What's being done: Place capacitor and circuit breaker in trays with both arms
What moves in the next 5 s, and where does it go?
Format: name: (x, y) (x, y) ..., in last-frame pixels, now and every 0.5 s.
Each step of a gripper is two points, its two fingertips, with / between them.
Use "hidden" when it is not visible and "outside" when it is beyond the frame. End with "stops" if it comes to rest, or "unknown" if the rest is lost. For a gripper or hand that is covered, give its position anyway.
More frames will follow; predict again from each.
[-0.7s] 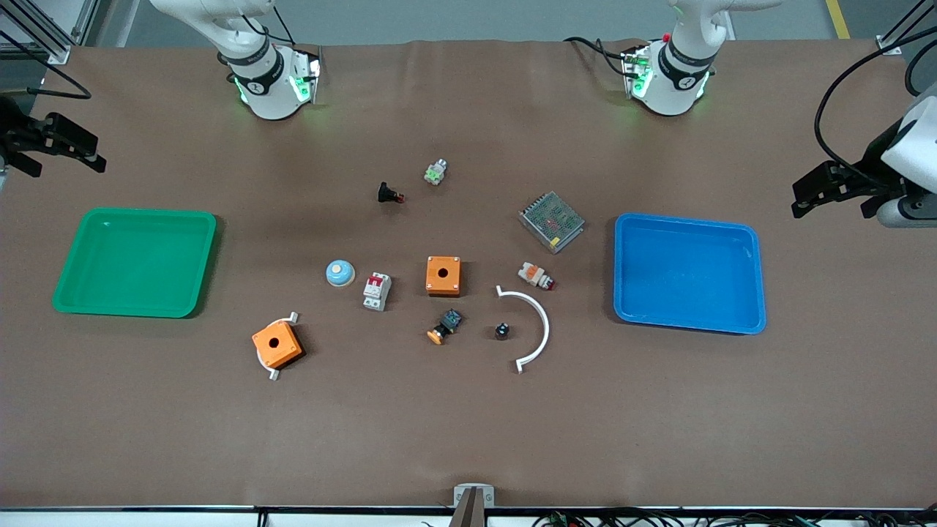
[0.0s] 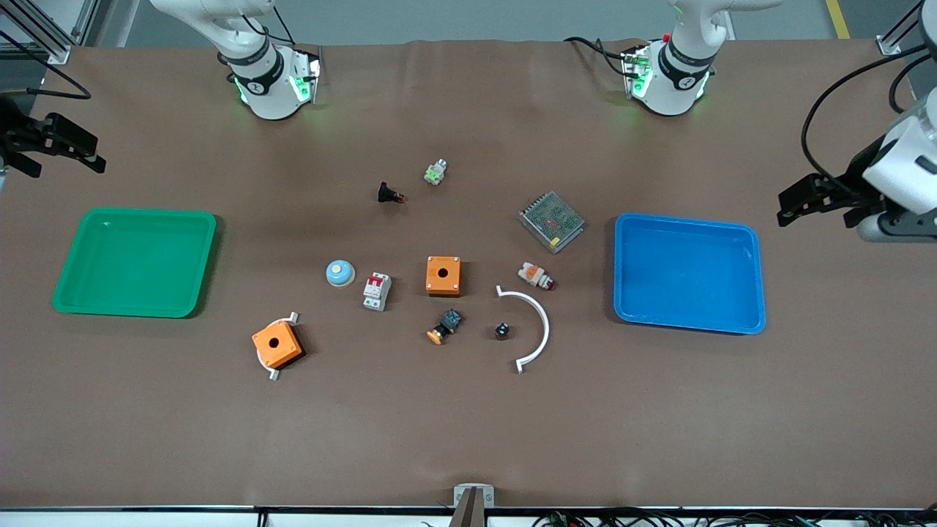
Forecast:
white and red circuit breaker: (378, 291) (378, 291) (378, 291) (378, 291) (378, 291) (378, 291) (363, 288) (323, 279) (260, 271) (170, 263) (122, 258)
small black capacitor: (502, 331) (502, 331) (502, 331) (502, 331) (502, 331) hidden hidden hidden hidden hidden (595, 326)
robot's left gripper: (779, 223)/(840, 224) (690, 256)/(741, 257) (588, 296)/(635, 295) (520, 329)/(561, 326) (479, 335)/(518, 332) (479, 336)/(518, 334) (483, 337)/(510, 335) (489, 338)/(504, 337) (490, 340)/(504, 339) (537, 357)/(553, 354) (607, 333)/(622, 329)
robot's right gripper: (43, 173)/(103, 169) (92, 200)/(149, 191) (213, 251)/(263, 246) (302, 276)/(345, 278) (353, 289)/(390, 295) (358, 293)/(387, 298) (370, 289)/(387, 292) (347, 280)/(365, 283) (246, 268)/(267, 269) (139, 262)/(162, 260) (87, 263)/(108, 258)

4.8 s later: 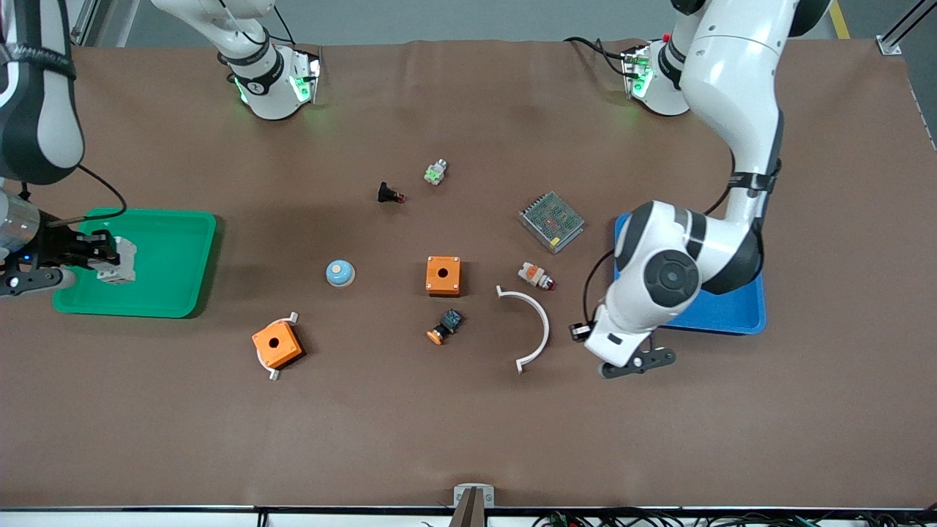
white and red circuit breaker: (117, 259) (132, 256) (146, 252) (165, 260) (166, 260) (160, 262) stops
small black capacitor: (578, 332) (632, 313) (685, 293) (684, 287) stops
robot's left gripper: (583, 339)/(599, 335) (670, 314)/(685, 310) (685, 298)/(698, 294) (682, 292)/(698, 289) (679, 306)/(713, 299) (697, 322)/(741, 314) (775, 315)/(829, 304) (795, 271)/(858, 269) (809, 252)/(871, 250) (817, 209)/(878, 206) (817, 210)/(879, 207)
robot's right gripper: (96, 264)/(117, 260) (103, 256)/(121, 251) (129, 255)/(145, 250) (145, 265)/(161, 261) (152, 262)/(168, 259) (139, 262)/(155, 260) (121, 266)/(158, 262) (102, 272)/(145, 262) (99, 270)/(145, 261) (90, 232)/(141, 223) (77, 198)/(132, 191)

